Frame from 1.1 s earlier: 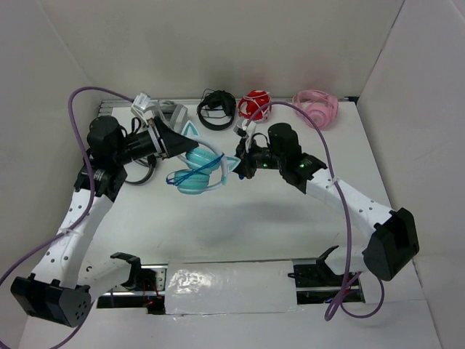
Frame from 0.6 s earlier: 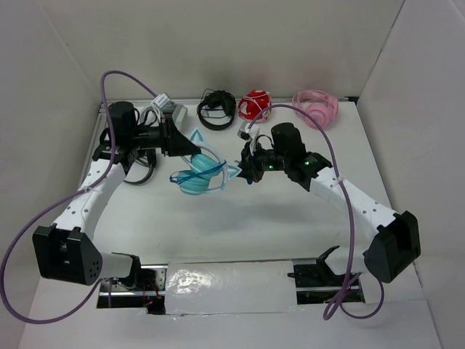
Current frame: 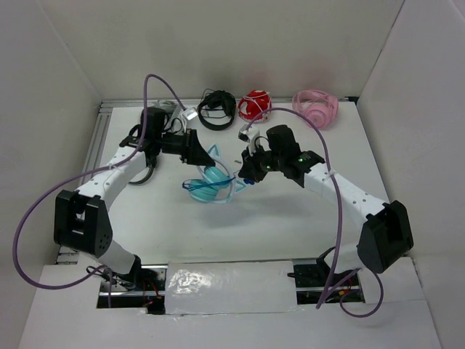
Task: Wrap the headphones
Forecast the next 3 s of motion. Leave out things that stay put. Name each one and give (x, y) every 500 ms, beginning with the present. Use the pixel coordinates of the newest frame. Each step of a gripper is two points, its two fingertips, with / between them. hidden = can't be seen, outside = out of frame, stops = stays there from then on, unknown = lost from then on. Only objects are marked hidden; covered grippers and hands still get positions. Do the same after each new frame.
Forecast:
teal cat-ear headphones: (215, 180) (222, 189) (222, 192) (221, 193) stops
robot's left gripper: (214, 163)/(216, 164) (217, 173)/(222, 173) (219, 181)/(224, 179) (215, 178)/(226, 176) (207, 176)/(224, 174) (203, 157)/(222, 155) (185, 149)/(205, 151)
robot's right gripper: (239, 174)/(239, 174) (240, 191)/(240, 191) (239, 189)/(239, 189) (237, 189)/(238, 189) (234, 188)/(237, 188) (231, 183)/(242, 182) (254, 154)/(278, 155)

